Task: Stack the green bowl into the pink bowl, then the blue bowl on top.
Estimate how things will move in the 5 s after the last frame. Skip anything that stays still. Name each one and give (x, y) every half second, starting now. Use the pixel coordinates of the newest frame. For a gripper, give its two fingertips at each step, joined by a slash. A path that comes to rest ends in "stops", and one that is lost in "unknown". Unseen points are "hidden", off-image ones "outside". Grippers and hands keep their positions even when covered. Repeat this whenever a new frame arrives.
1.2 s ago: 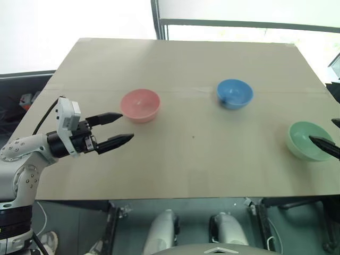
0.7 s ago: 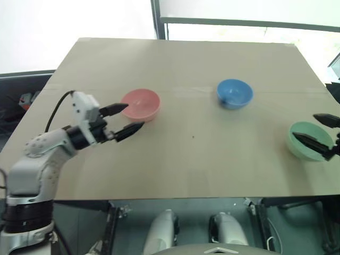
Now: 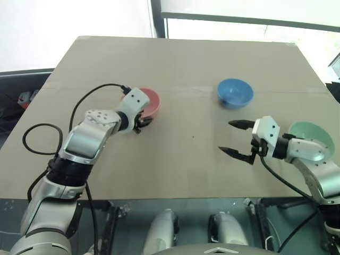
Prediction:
pink bowl: (140, 106) (166, 110) (202, 120) (203, 123) (203, 125) (203, 126) (203, 126) (202, 127) stops
green bowl: (311, 141) (311, 141) (311, 141) (301, 131) (289, 118) (277, 105) (222, 114) (203, 122) stops
blue bowl: (235, 94) (235, 94) (235, 94) (234, 94) (233, 94) (232, 94) (234, 94) (231, 93) (227, 91) (229, 89) (230, 86)
left gripper: (142, 108)/(154, 119) (172, 121)/(176, 126) (202, 132)/(206, 139) (198, 118)/(203, 130) (187, 99)/(198, 114) (177, 80)/(193, 99) (158, 103)/(167, 125) (149, 116)/(156, 139) (146, 118)/(155, 141) (143, 122)/(154, 145) (145, 118)/(155, 142)
right gripper: (228, 123)/(218, 147) (239, 126)/(227, 149) (253, 130)/(237, 151) (257, 127)/(244, 143) (259, 121)/(249, 130) (260, 114)/(254, 117) (209, 122)/(205, 130) (209, 110)/(204, 122) (228, 87)/(221, 101) (223, 89)/(220, 102) (222, 99)/(218, 104)

